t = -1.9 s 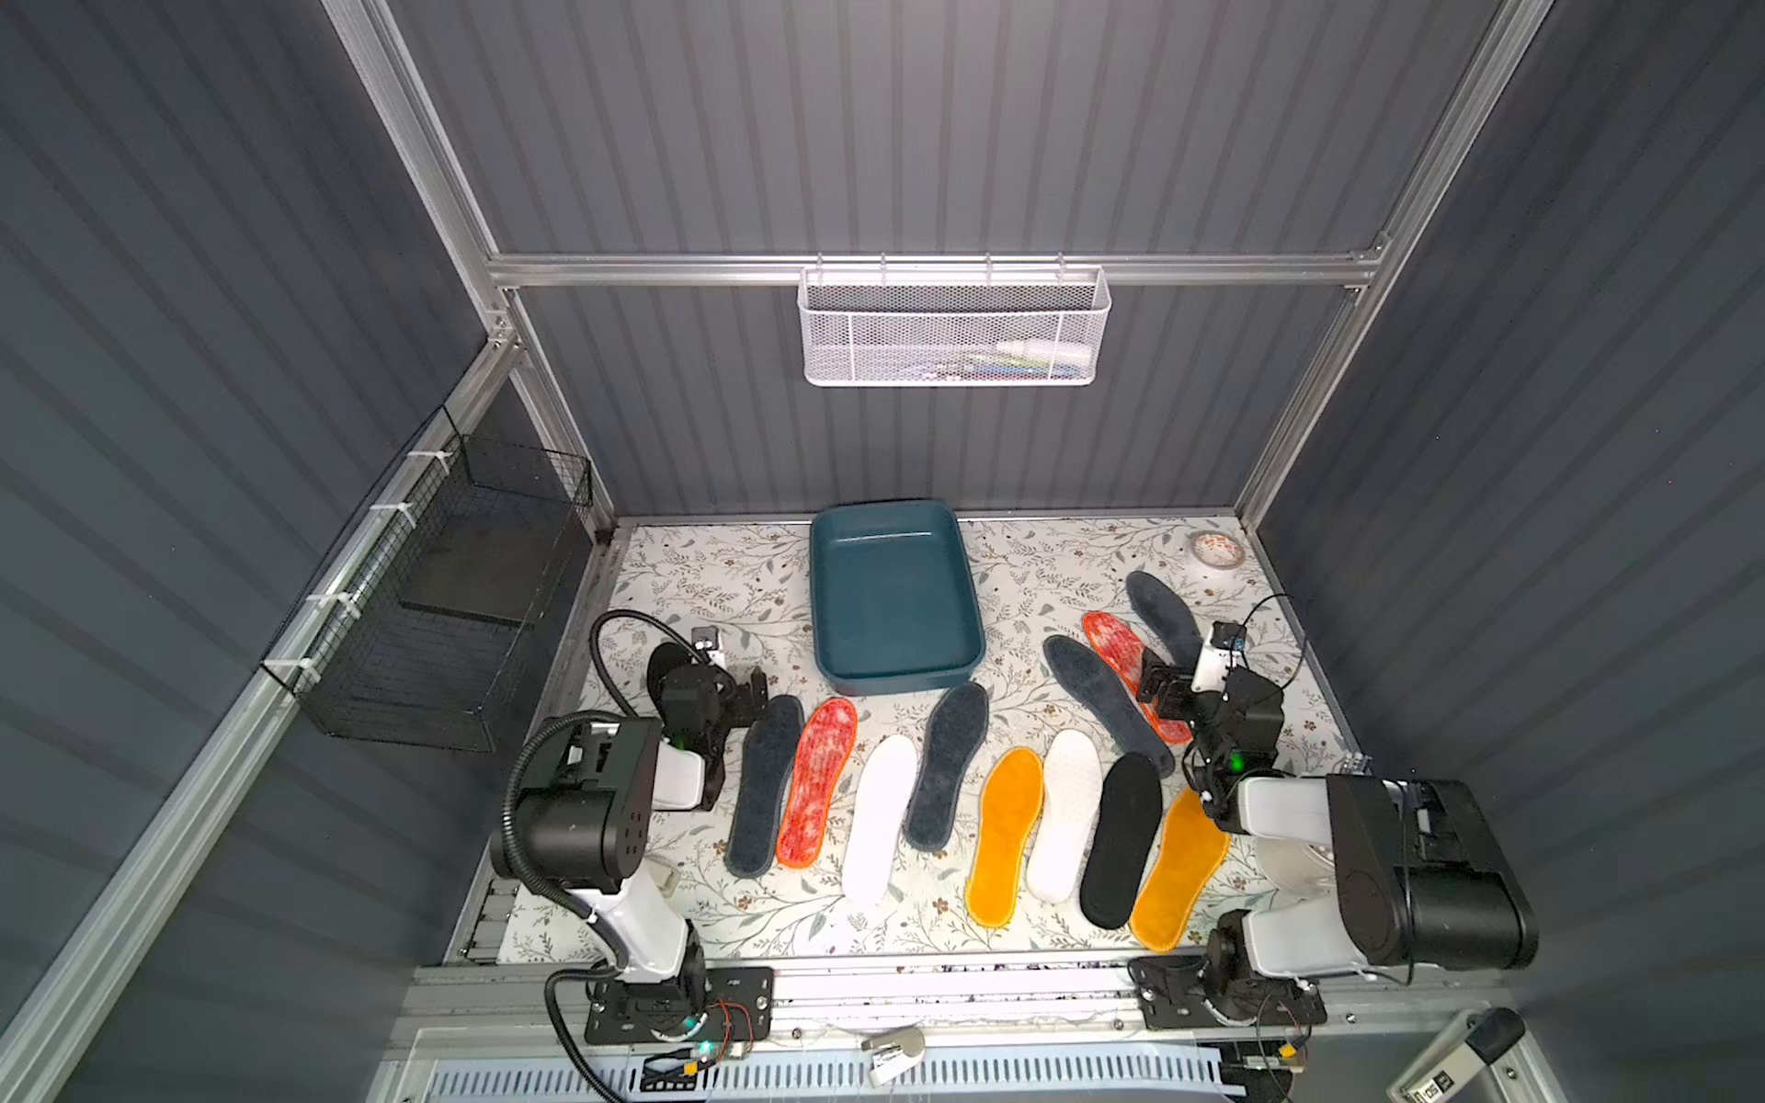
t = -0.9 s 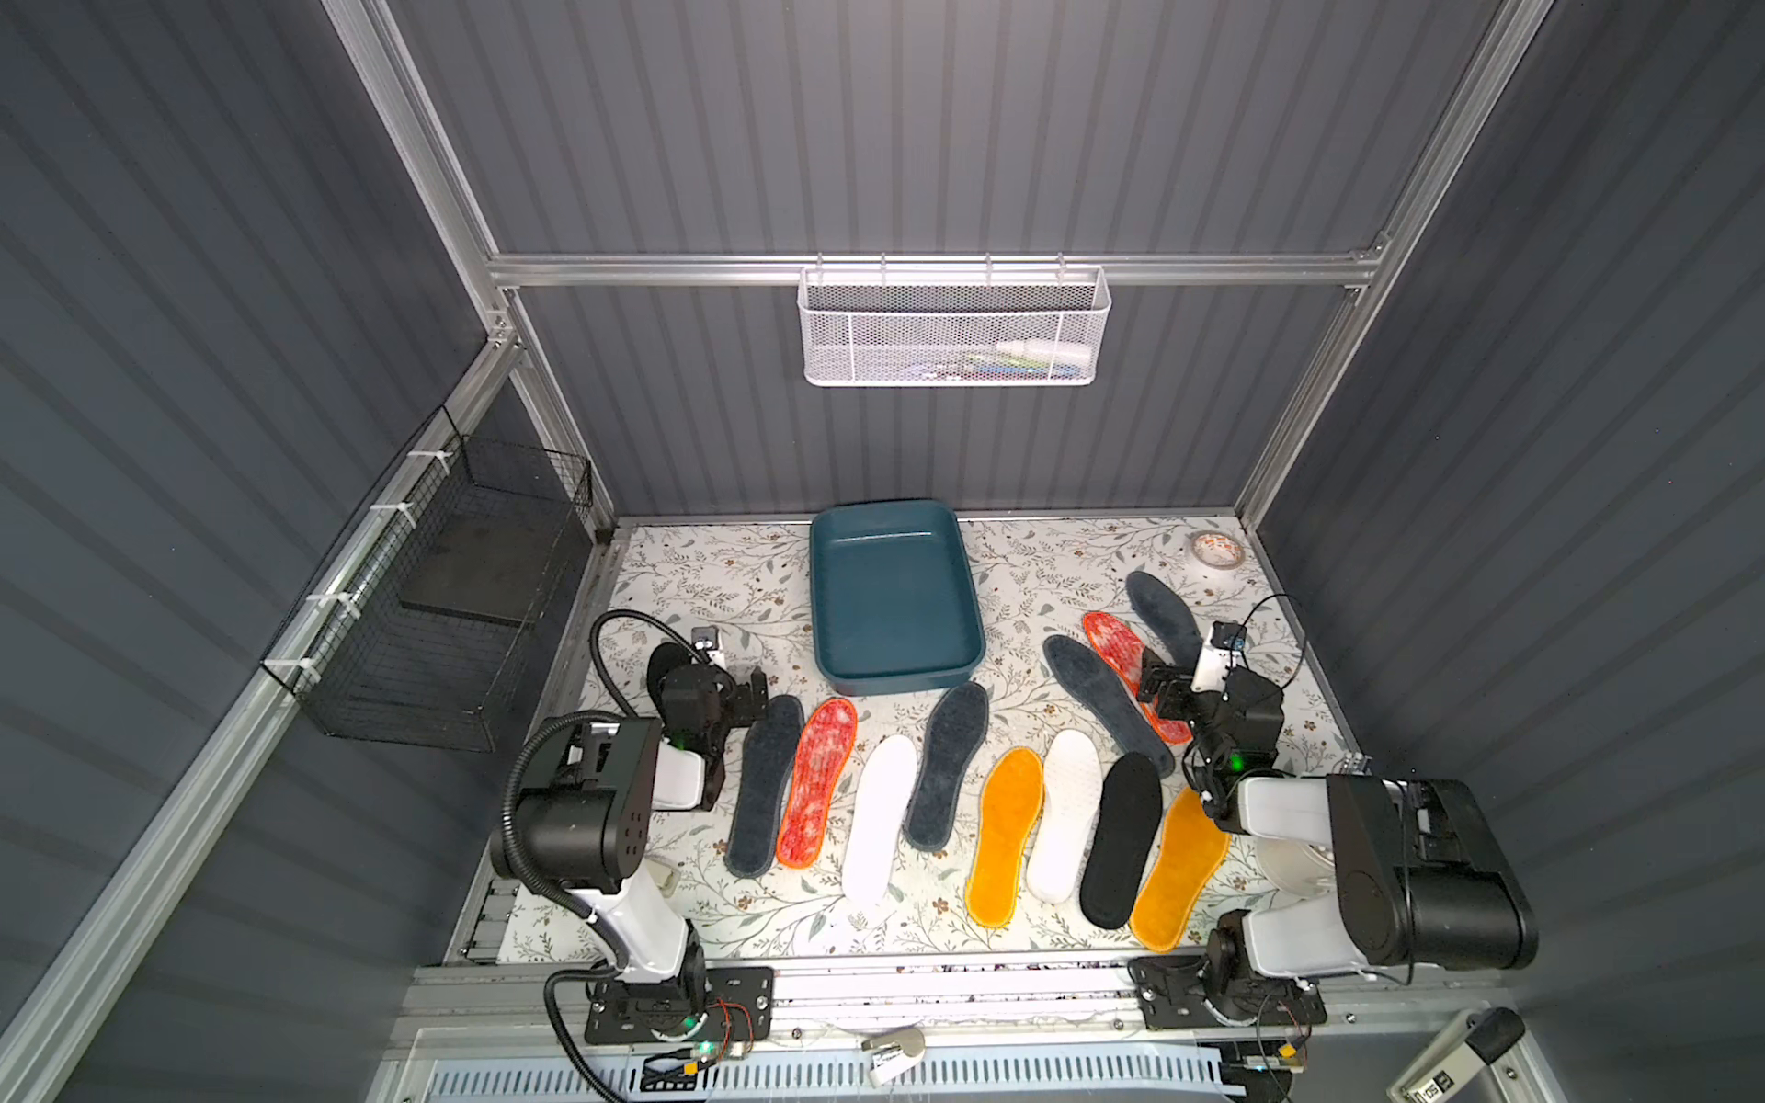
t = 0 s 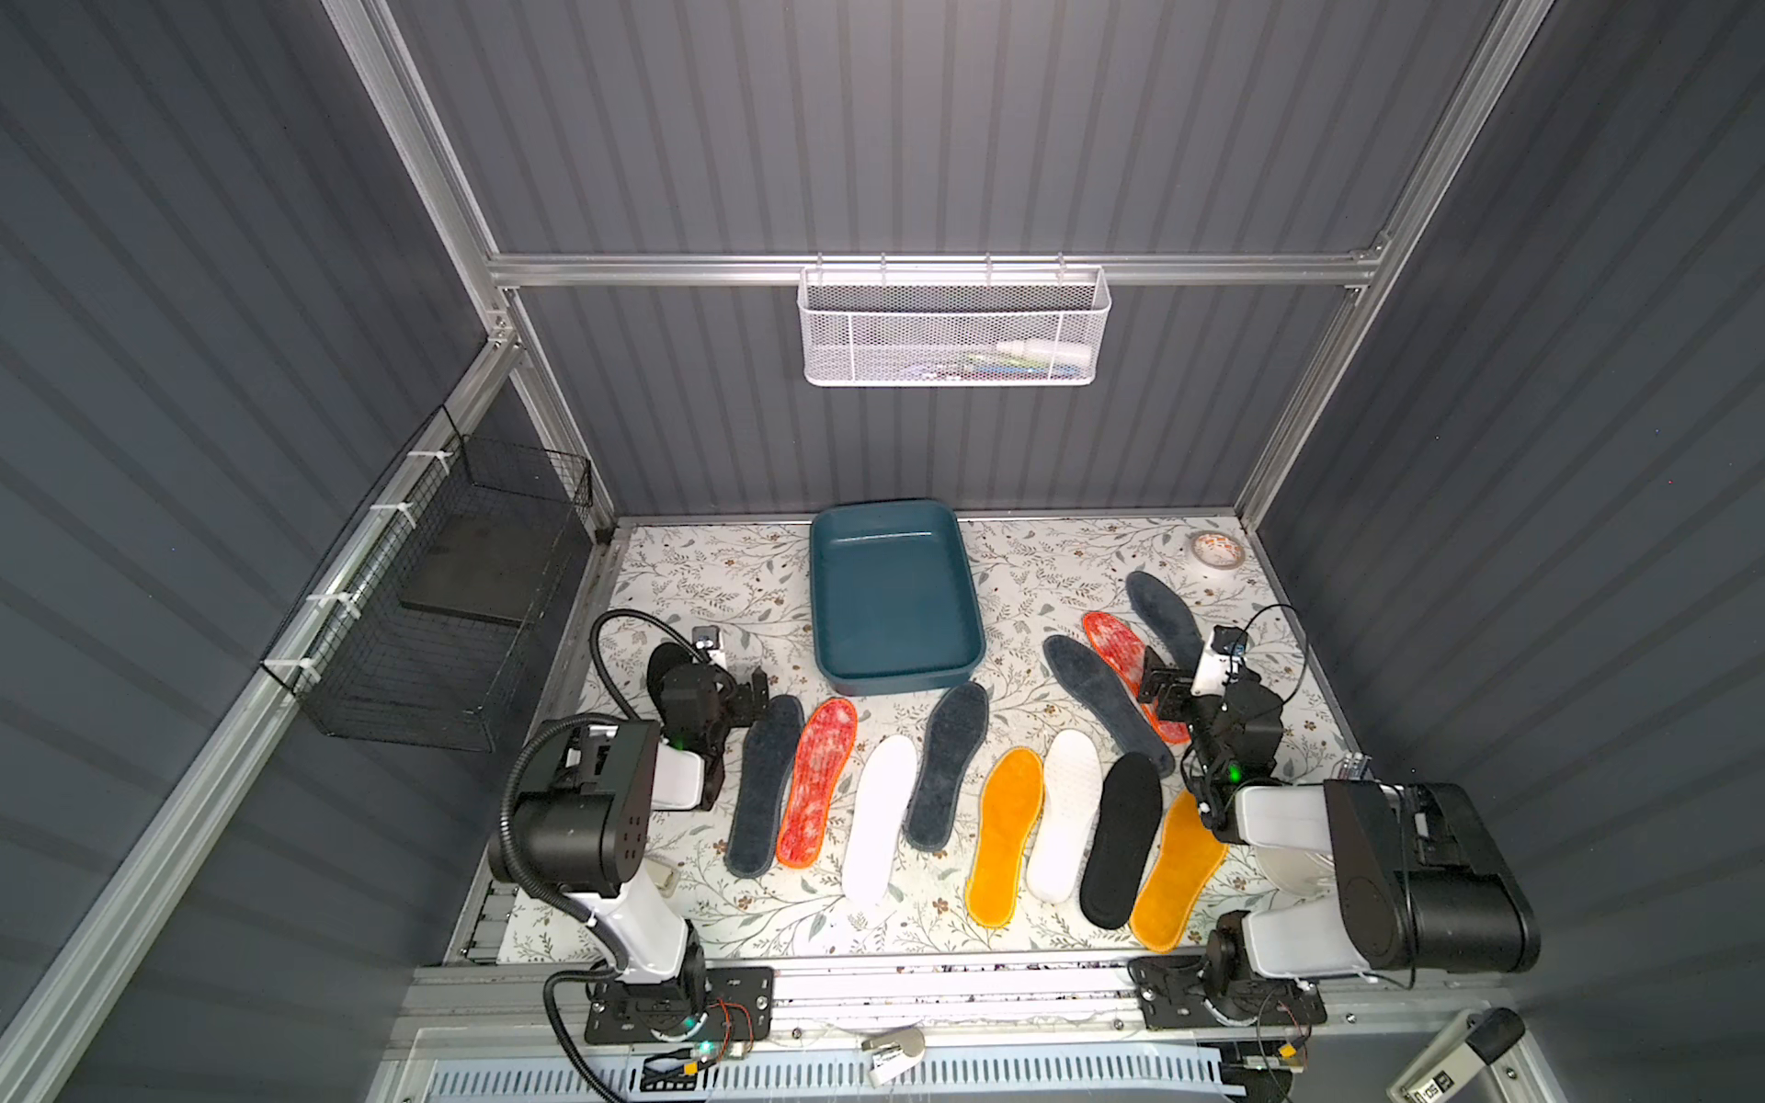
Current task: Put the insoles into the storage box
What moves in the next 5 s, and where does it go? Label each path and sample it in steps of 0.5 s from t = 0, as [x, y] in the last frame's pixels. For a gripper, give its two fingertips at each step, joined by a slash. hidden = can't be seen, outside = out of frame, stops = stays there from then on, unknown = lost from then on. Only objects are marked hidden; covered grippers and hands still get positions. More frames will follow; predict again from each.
robot's left gripper: [692, 671]/[756, 669] [663, 600]/[728, 576] [710, 672]/[754, 650] [795, 752]/[829, 740] [809, 770]/[840, 763] [798, 765]/[831, 758] [799, 771]/[828, 766] [822, 765]/[823, 765] [819, 760]/[844, 755] [831, 757]/[846, 754] [829, 759]/[832, 758]
robot's right gripper: [1148, 648]/[1215, 652] [1183, 589]/[1245, 606] [1125, 630]/[1186, 650] [1081, 655]/[1141, 671] [1080, 658]/[1140, 675] [1082, 657]/[1141, 675] [1082, 658]/[1142, 676] stops

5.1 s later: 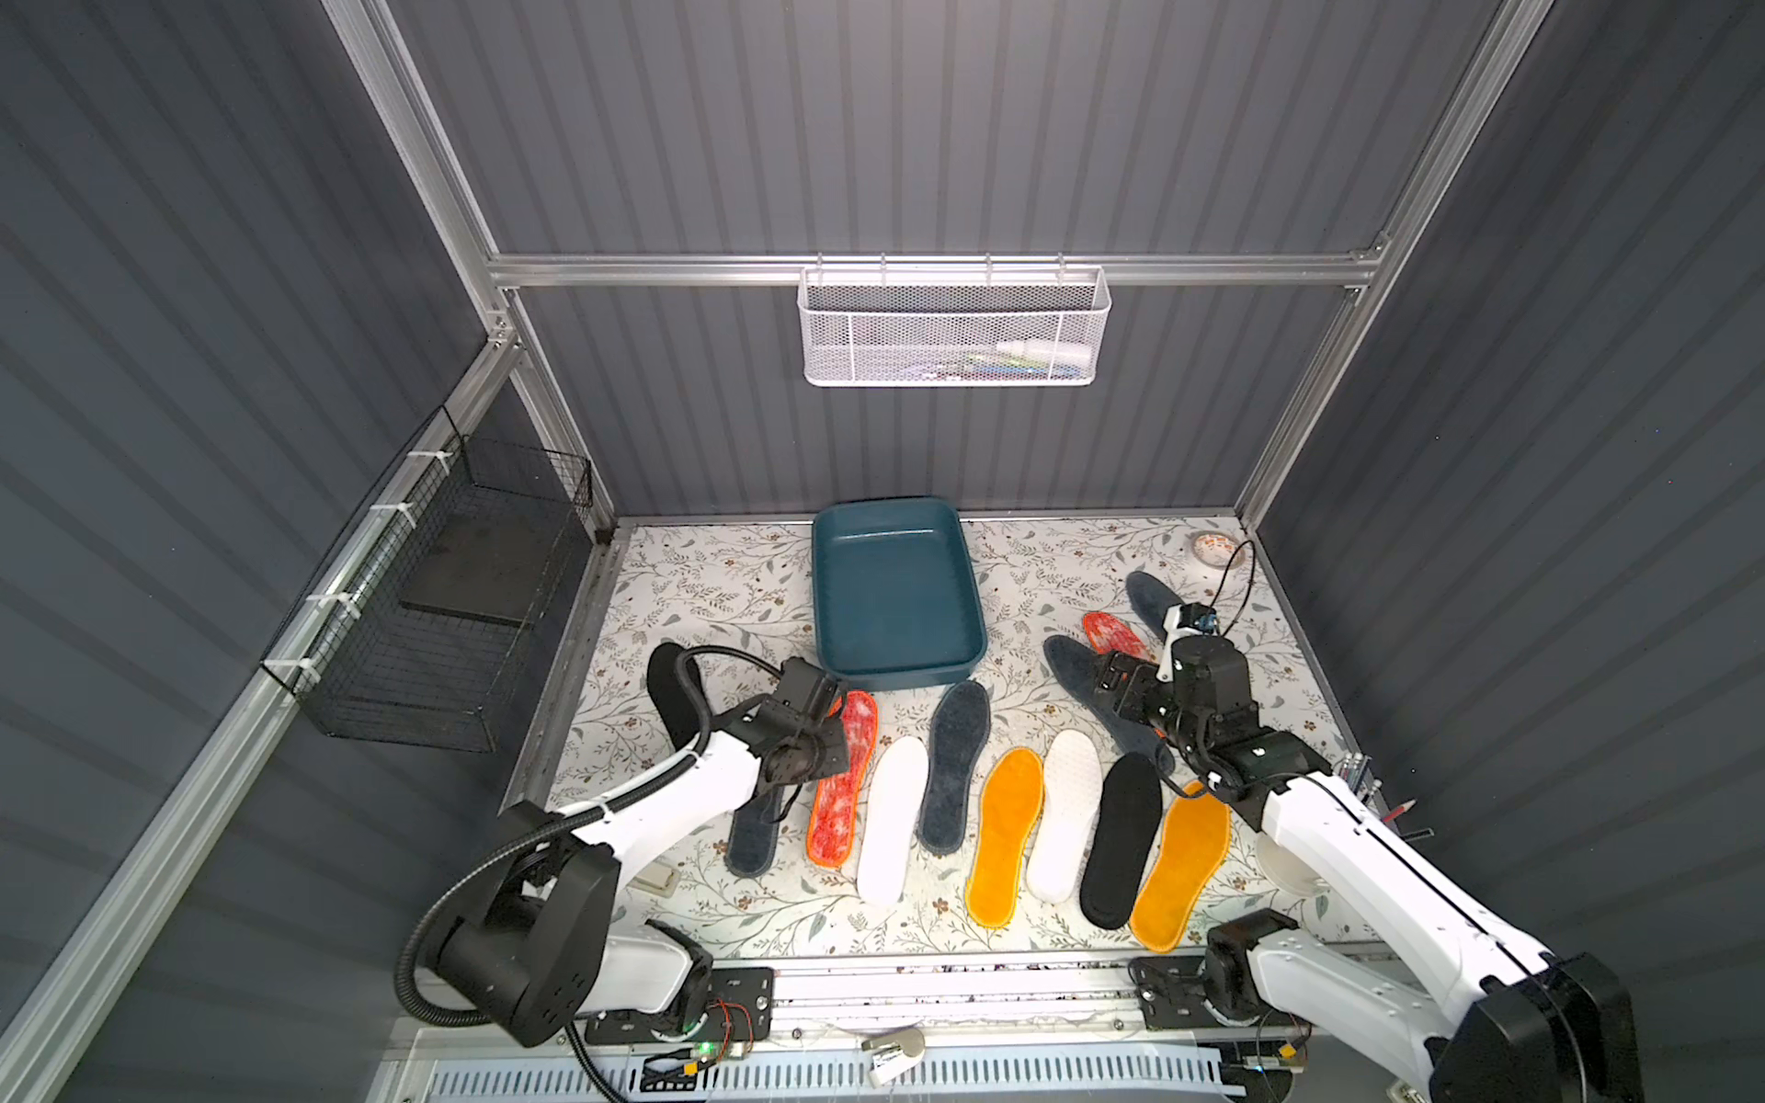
red patterned insole: [841, 775] [830, 742] [875, 698] [902, 667] [901, 667] [898, 667] [899, 651] [896, 574] [882, 554] [869, 574] [864, 596]
robot's left gripper: [826, 754]/[829, 753] [812, 720]/[815, 719] [864, 675]/[866, 675] [884, 652]/[886, 652] [883, 652]/[886, 652] [883, 652]/[886, 652] [857, 656]/[896, 650] [774, 666]/[841, 655] [732, 695]/[805, 679] stops
robot's right gripper: [1095, 659]/[1157, 678] [1092, 660]/[1153, 677] [1040, 660]/[1085, 666] [957, 644]/[984, 645] [915, 654]/[936, 654] [912, 654]/[918, 654] [912, 637]/[912, 637] [908, 561]/[908, 561] [890, 539]/[891, 539] [871, 554]/[872, 554] [868, 569]/[870, 570]

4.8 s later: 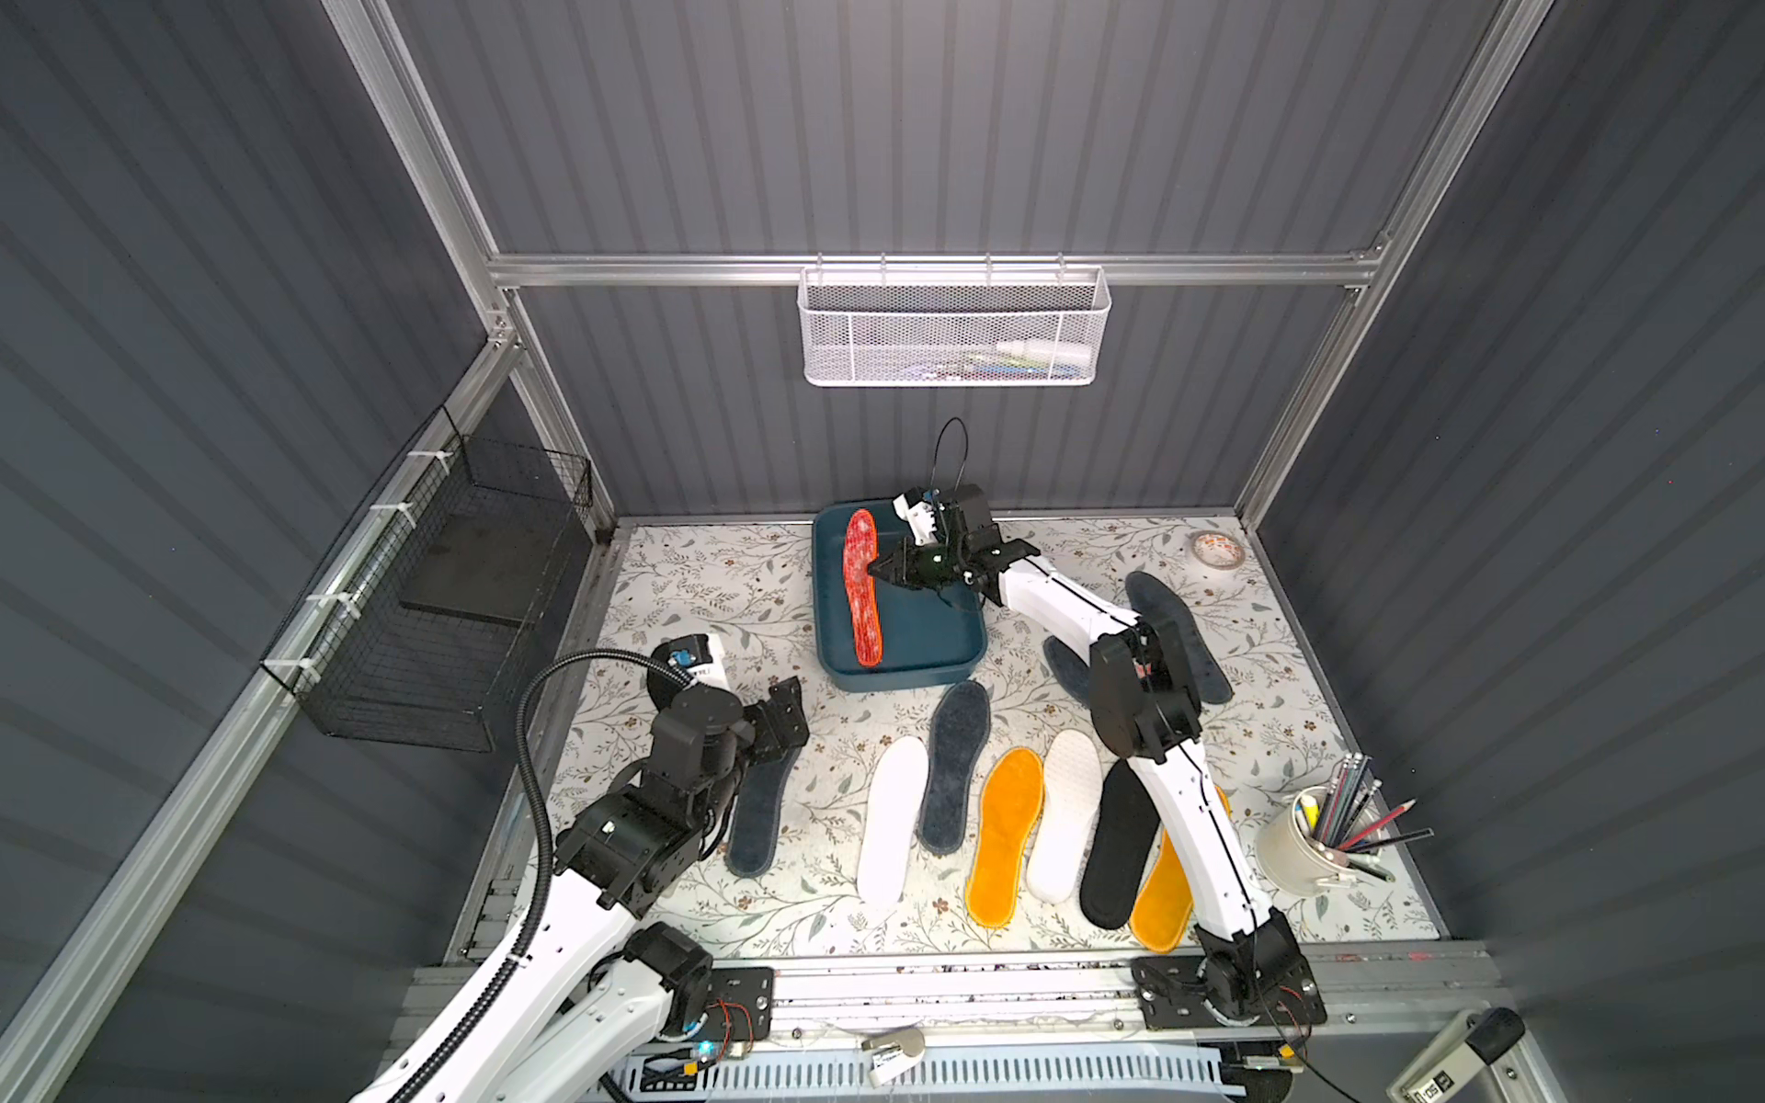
red patterned insole: hidden hidden [1136, 676] [1136, 676] [1136, 676] [1136, 676] [1136, 676] [1135, 674] [1133, 662] [1121, 637] [1060, 630]
robot's left gripper: [723, 701]/[797, 683] [721, 703]/[795, 686] [737, 693]/[809, 677] [778, 682]/[847, 672] [786, 680]/[853, 671] [786, 680]/[853, 671] [786, 680]/[853, 671] [785, 678]/[853, 669] [783, 675]/[851, 667] [793, 680]/[859, 672] [856, 672]/[907, 665]
robot's right gripper: [869, 565]/[869, 566] [864, 566]/[888, 570] [959, 515]/[1010, 515] [1108, 657]/[1162, 680] [1160, 650]/[1196, 668] [1151, 644]/[1183, 659] [1142, 657]/[1174, 672] [1130, 662]/[1161, 674] [1144, 666]/[1146, 667] [1154, 630]/[1154, 630] [1063, 630]/[1063, 630]

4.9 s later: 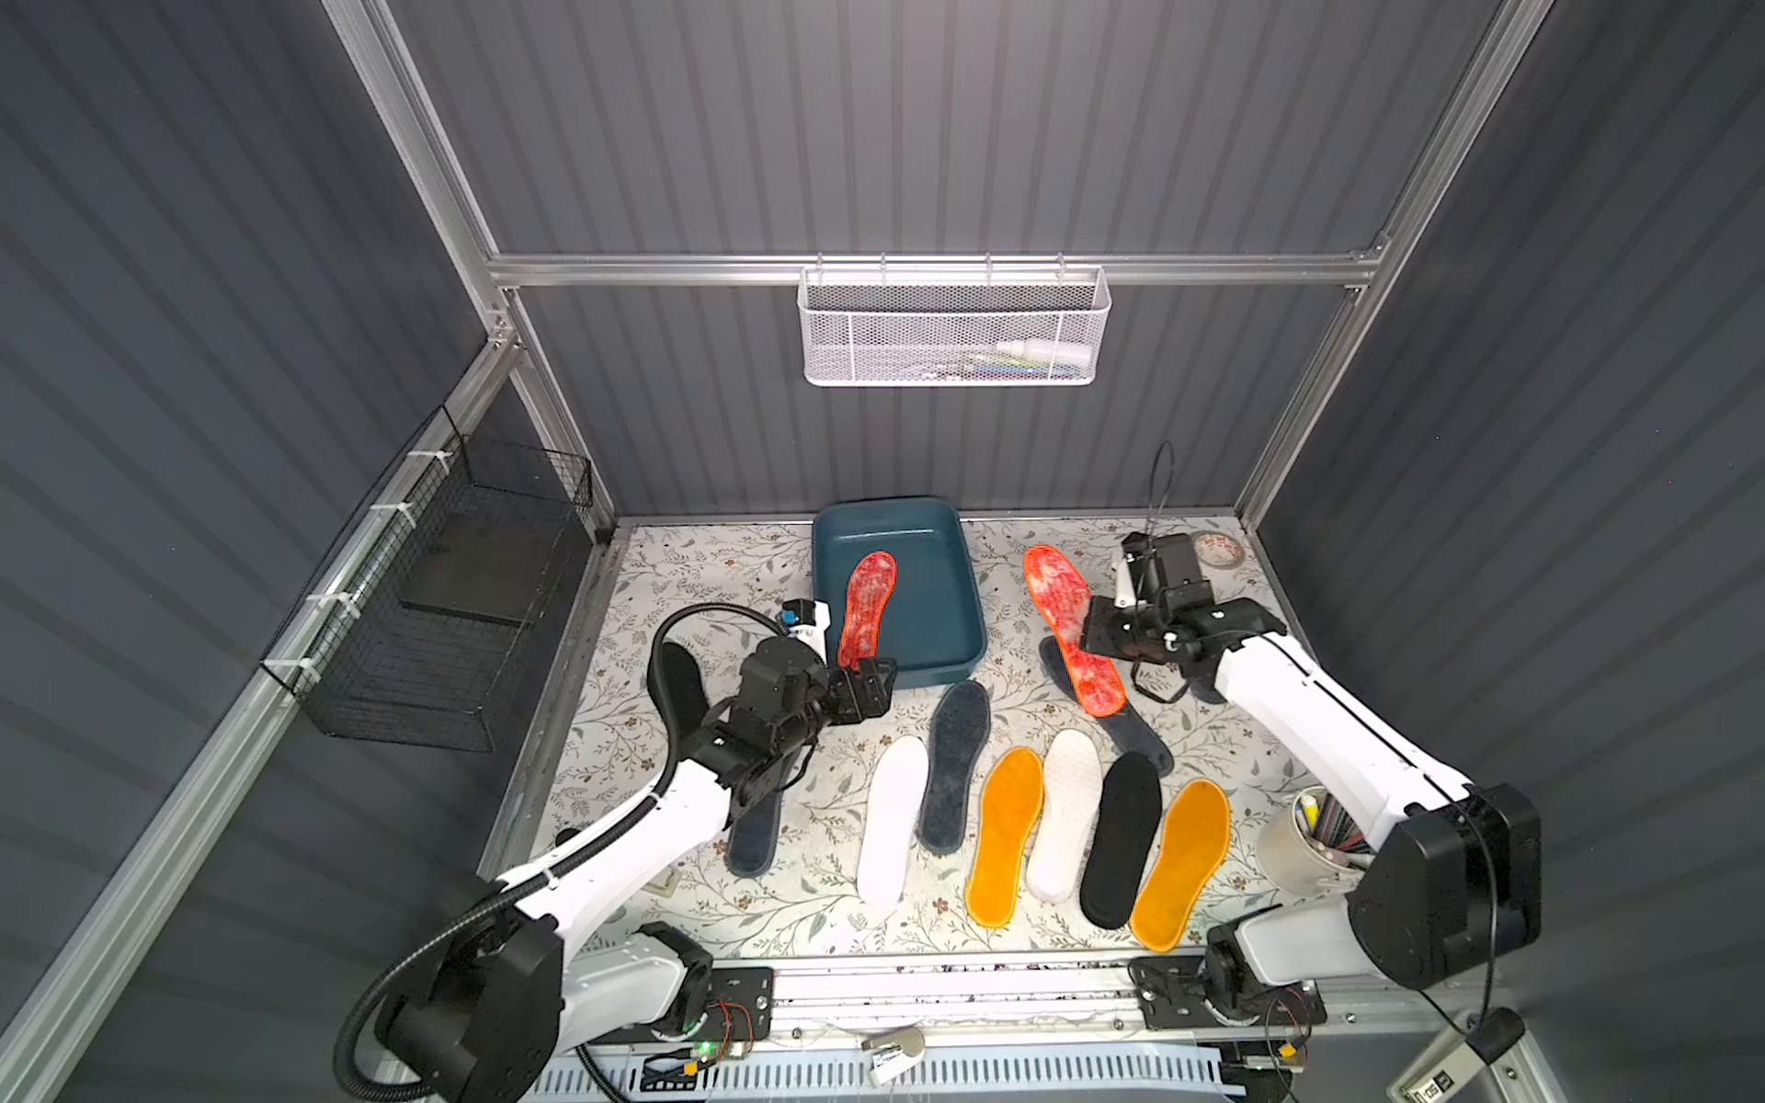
red patterned insole: [1073, 626] [1007, 644] [942, 663] [913, 669] [908, 662] [913, 665] [916, 666] [923, 659] [943, 623] [948, 581] [933, 566]
robot's left gripper: [841, 671]/[896, 665] [886, 659]/[928, 650] [897, 657]/[929, 648] [915, 646]/[917, 646] [900, 624]/[902, 623] [923, 639]/[924, 639] [927, 639]/[928, 638] [920, 638]/[935, 635] [858, 619]/[905, 617] [784, 662]/[847, 653] [772, 681]/[837, 670]
robot's right gripper: [1091, 626]/[1091, 626] [995, 641]/[995, 641] [943, 664]/[943, 664] [929, 675]/[934, 675] [992, 655]/[1018, 662] [955, 649]/[965, 654] [926, 652]/[930, 654] [930, 650]/[931, 650] [963, 612]/[964, 613] [958, 557]/[959, 557] [938, 548]/[939, 548]

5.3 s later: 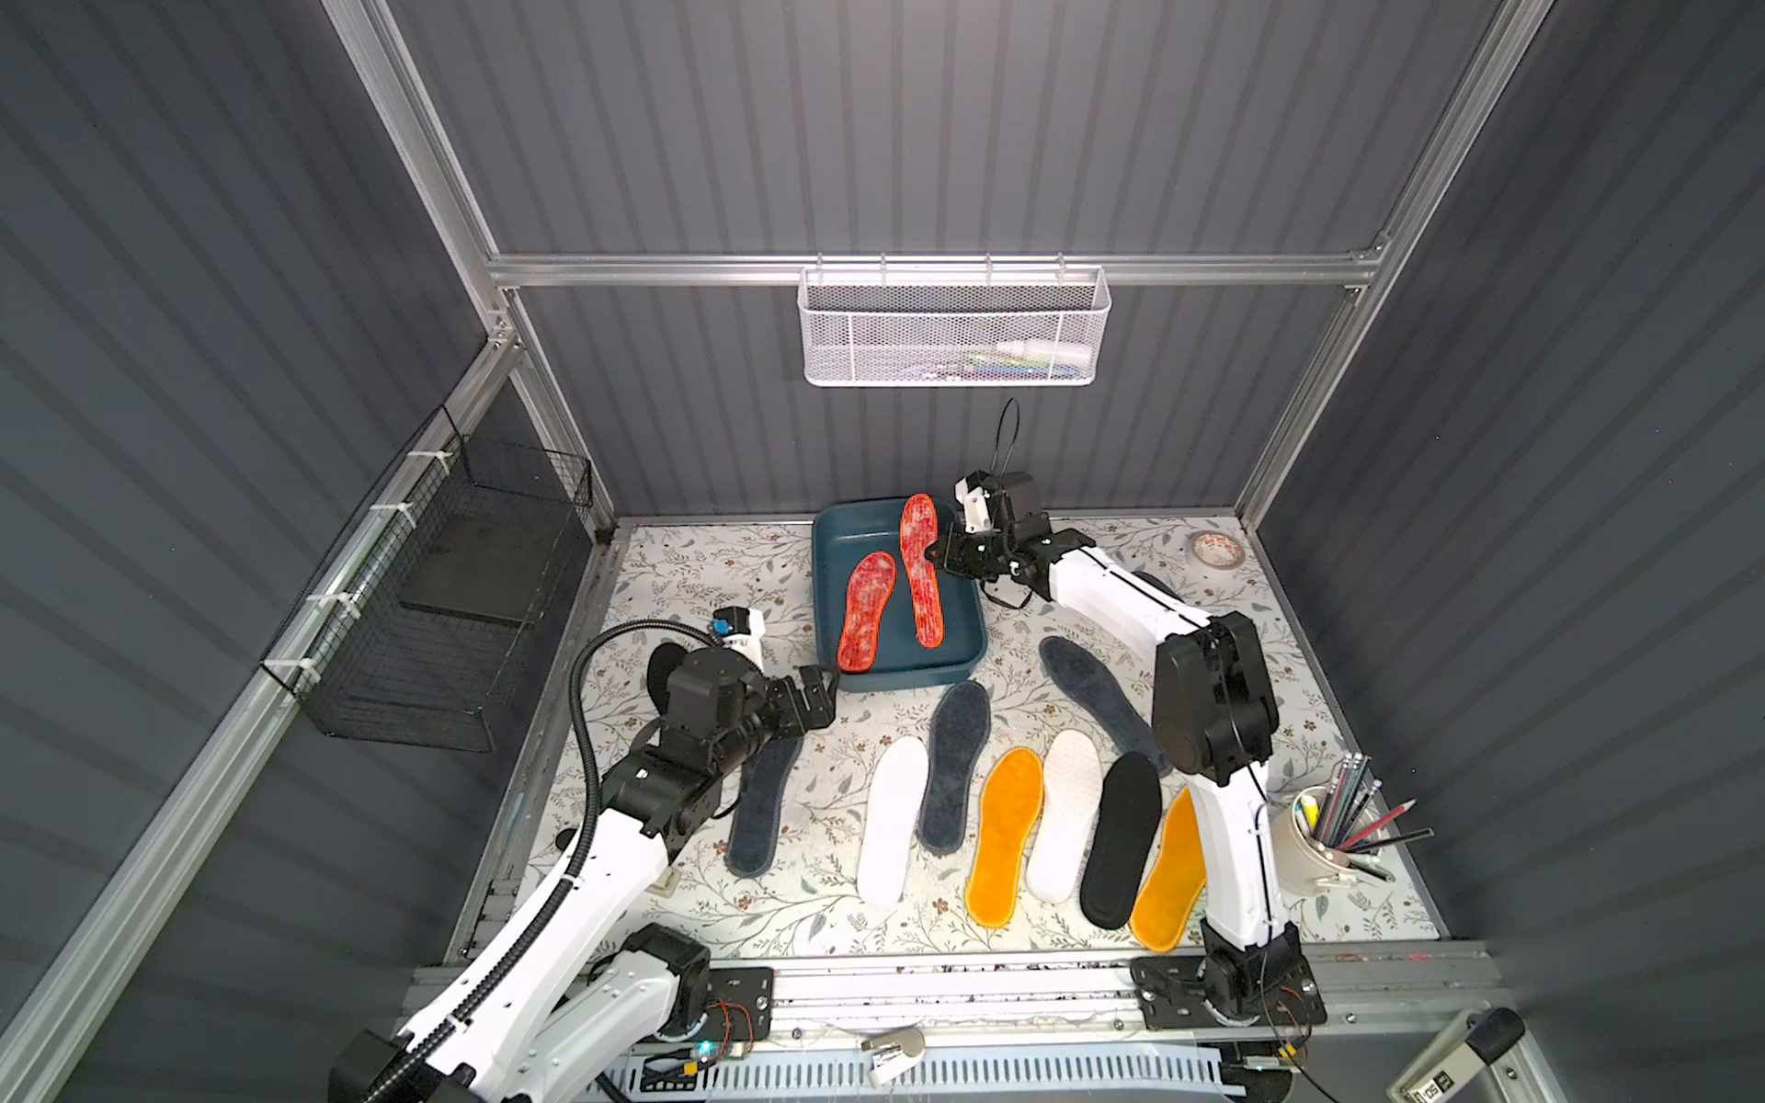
red patterned insole: [921, 568] [918, 590] [918, 599] stops
white insole: [891, 819] [891, 819] [891, 819] [891, 819] [891, 819] [891, 819] [891, 819] [891, 819] [894, 819] [893, 808] [881, 766]
robot's left gripper: [772, 682]/[837, 671] [772, 685]/[837, 674] [771, 687]/[836, 676] [771, 689]/[836, 677] [786, 697]/[844, 684] [824, 787]/[859, 778] [854, 826]/[885, 821] [856, 824]/[882, 820] [862, 826]/[882, 823] [872, 820]/[874, 819] [862, 771]/[864, 771]
robot's right gripper: [927, 549]/[927, 550] [922, 571]/[922, 571] [915, 574]/[931, 578] [929, 517]/[971, 523] [980, 607]/[1033, 605] [999, 626]/[1055, 629] [1003, 627]/[1061, 631] [1004, 631]/[1065, 636] stops

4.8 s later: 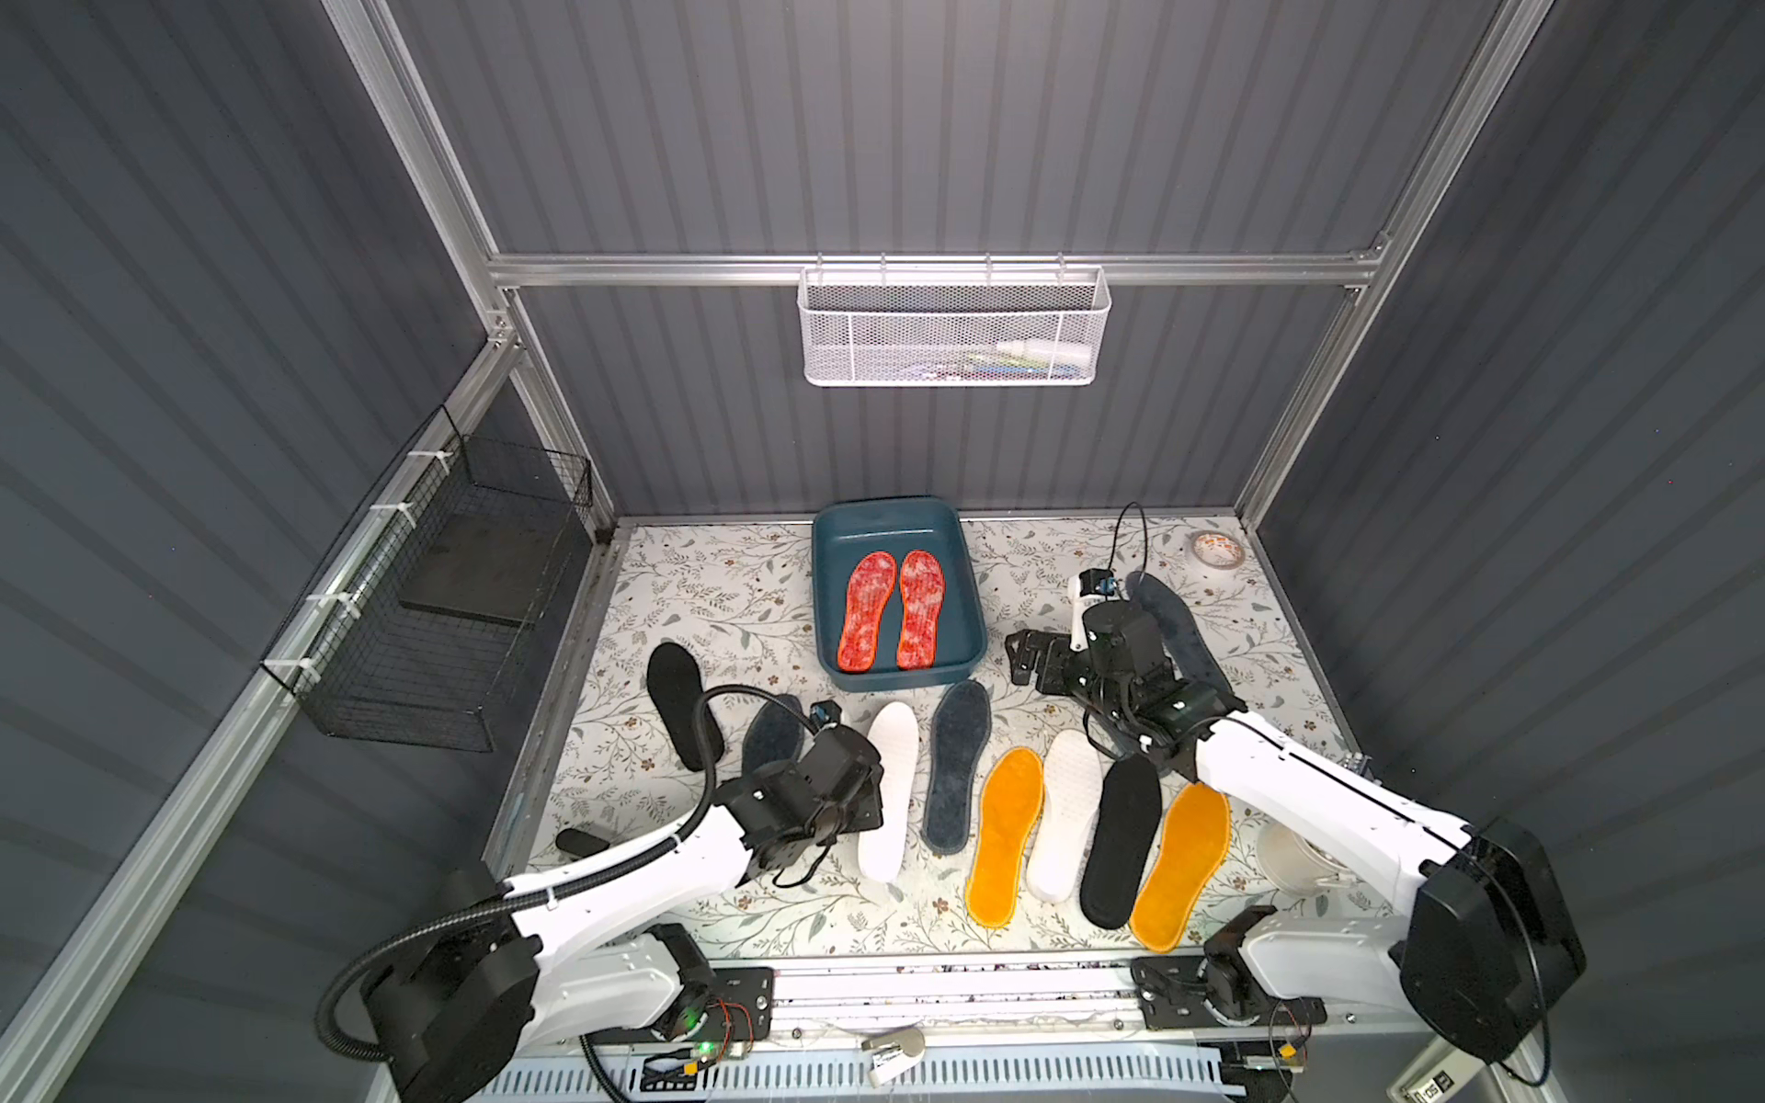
white insole: [888, 791] [872, 728] [898, 698] [915, 681] [924, 676] [922, 636] [913, 596] [897, 570] [878, 574] [868, 594] [872, 609]
robot's left gripper: [866, 792]/[868, 792] [849, 740]/[851, 740] [870, 697]/[871, 697] [895, 683]/[896, 683] [901, 686]/[902, 686] [881, 684]/[912, 684] [809, 696]/[872, 692] [785, 718]/[853, 711] stops
robot's right gripper: [1008, 638]/[1069, 643] [1007, 641]/[1065, 643] [975, 653]/[1012, 648] [950, 664]/[968, 663] [936, 666]/[939, 666] [939, 652]/[939, 652] [925, 589]/[926, 589] [903, 555]/[903, 555] [885, 562]/[885, 562] [874, 584]/[874, 584] [874, 571]/[909, 575]

